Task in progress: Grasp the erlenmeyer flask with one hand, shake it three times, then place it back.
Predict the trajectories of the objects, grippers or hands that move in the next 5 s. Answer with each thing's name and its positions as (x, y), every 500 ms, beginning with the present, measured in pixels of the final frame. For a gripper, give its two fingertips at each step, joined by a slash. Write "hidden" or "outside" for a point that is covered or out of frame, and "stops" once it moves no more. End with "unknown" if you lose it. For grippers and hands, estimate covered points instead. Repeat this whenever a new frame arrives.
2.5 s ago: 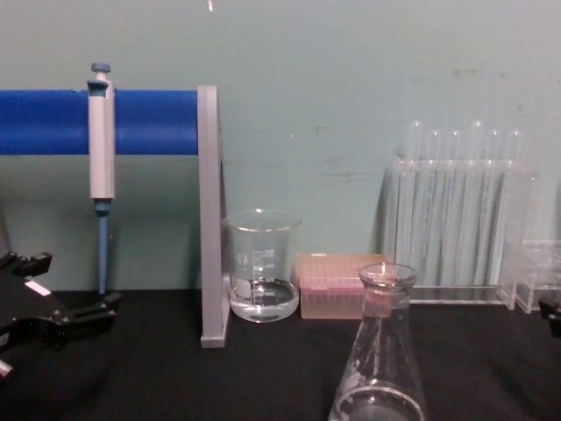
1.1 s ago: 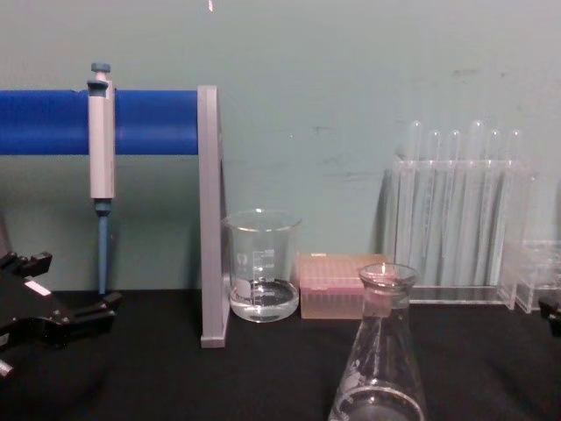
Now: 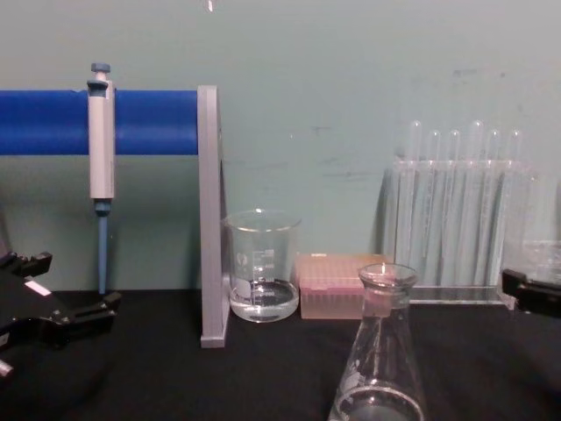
glass erlenmeyer flask: (380, 367) (380, 367) (380, 367) (380, 367) (380, 367) (380, 367) (380, 367) (380, 367) (381, 362) (382, 358) (383, 353)
robot's right gripper: (510, 278)/outside (454, 291)/(511, 264) (408, 318)/(461, 285) (383, 322)/(435, 286) (362, 319)/(414, 283) (348, 319)/(401, 284) (336, 316)/(390, 281) (335, 317)/(388, 282) (343, 310)/(380, 286) (350, 306)/(374, 290) (355, 288)/(379, 274)

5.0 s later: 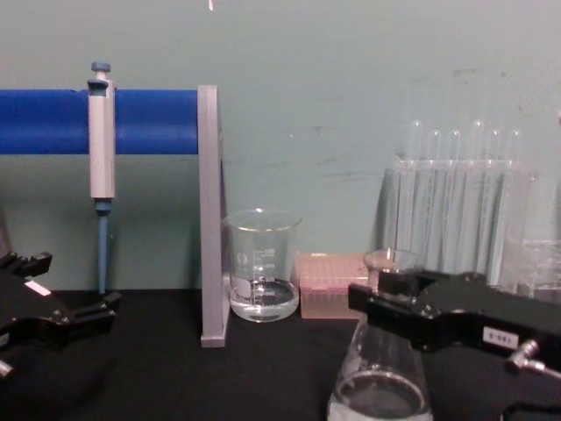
glass erlenmeyer flask: (383, 353) (395, 281) (405, 265) (389, 275) (370, 283) (352, 289) (366, 287) (428, 276) (484, 269) (501, 268) (458, 274)
robot's right gripper: (355, 288)/(379, 274) (371, 207)/(398, 196) (379, 192)/(407, 181) (370, 202)/(399, 191) (324, 216)/(353, 204) (298, 223)/(327, 211) (337, 212)/(365, 201) (404, 203)/(434, 193) (462, 201)/(492, 191) (483, 199)/(514, 190) (439, 204)/(470, 194)

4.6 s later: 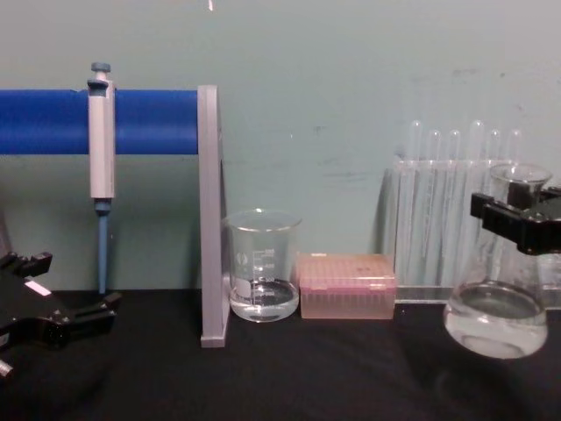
glass erlenmeyer flask: (503, 268) (447, 275) (374, 294) (337, 313) (333, 312) (379, 296) (449, 277) (482, 271) (473, 271) (426, 279) (391, 288)
robot's right gripper: (480, 199)/(511, 190) (422, 206)/(452, 196) (350, 219)/(379, 208) (305, 239)/(334, 226) (294, 241)/(323, 227) (351, 222)/(380, 210) (427, 205)/(457, 194) (462, 203)/(492, 193) (453, 202)/(484, 192) (399, 209)/(428, 199) (367, 212)/(395, 201)

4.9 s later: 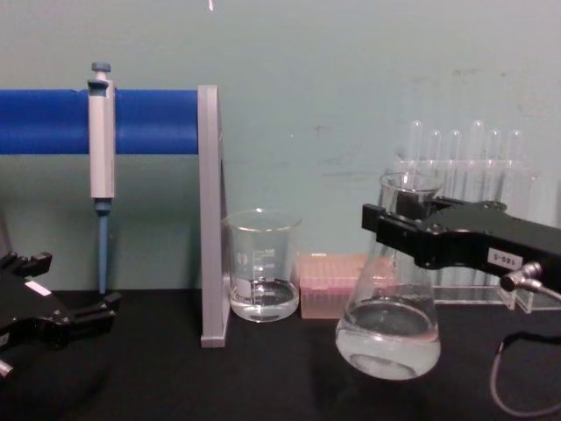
glass erlenmeyer flask: (394, 282) (382, 311) (379, 340) (376, 359) (378, 364) stops
robot's right gripper: (371, 210)/(400, 200) (353, 238)/(382, 228) (352, 274)/(380, 262) (349, 295)/(376, 282) (351, 300)/(378, 287) (351, 301)/(378, 287) (342, 304)/(385, 284) (335, 310)/(395, 280) (343, 308)/(402, 279) (380, 311)/(439, 279) (424, 294)/(483, 264)

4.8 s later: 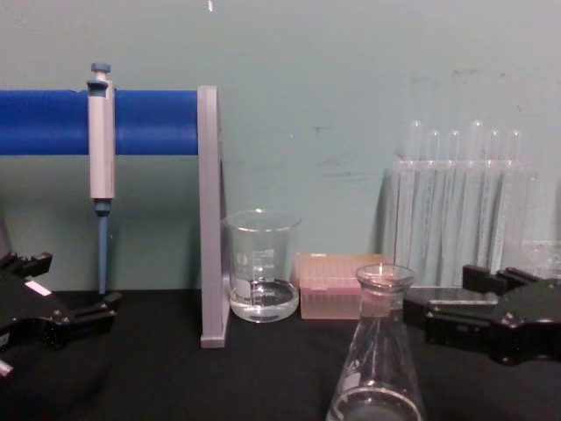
robot's right gripper: (407, 305)/(465, 272) (445, 279)/(508, 252) (454, 276)/(522, 256) (449, 298)/(517, 279) stops

